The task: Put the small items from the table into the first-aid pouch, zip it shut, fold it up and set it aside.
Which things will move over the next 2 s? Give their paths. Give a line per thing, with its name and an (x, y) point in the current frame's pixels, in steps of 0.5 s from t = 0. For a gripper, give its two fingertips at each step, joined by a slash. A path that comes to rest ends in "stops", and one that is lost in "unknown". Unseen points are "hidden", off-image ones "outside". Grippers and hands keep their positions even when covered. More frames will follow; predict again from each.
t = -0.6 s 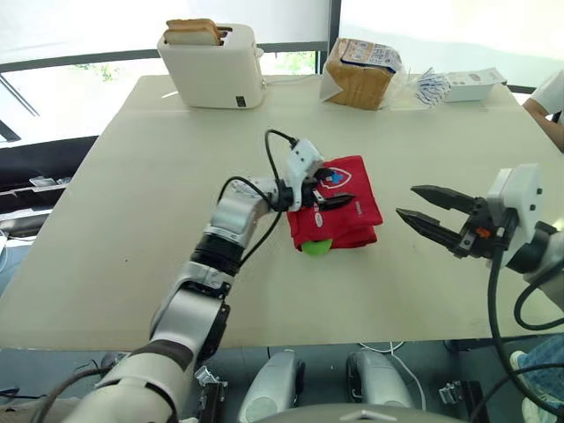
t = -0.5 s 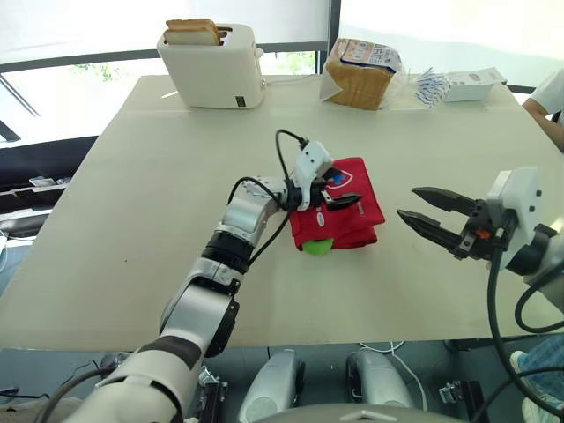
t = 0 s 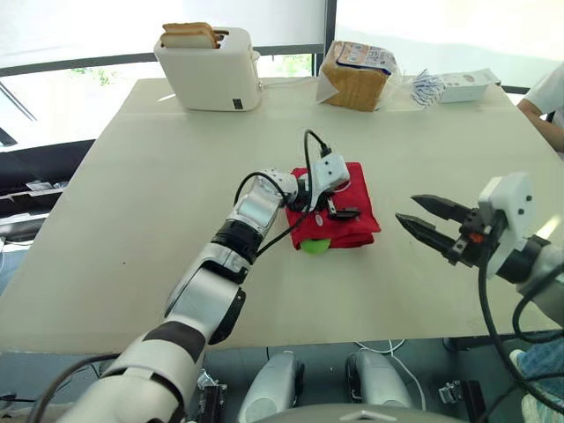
red first-aid pouch: (332, 207) (330, 204) (320, 206) (394, 177) (487, 162)
left gripper: (344, 186)/(361, 212) (288, 183)/(305, 211) (273, 197)/(288, 228) (305, 186)/(319, 222) (343, 158)/(364, 190)
right gripper: (395, 214)/(411, 197) (359, 191)/(365, 191) (336, 211)/(339, 213) (399, 193)/(402, 197) (504, 170)/(505, 175)

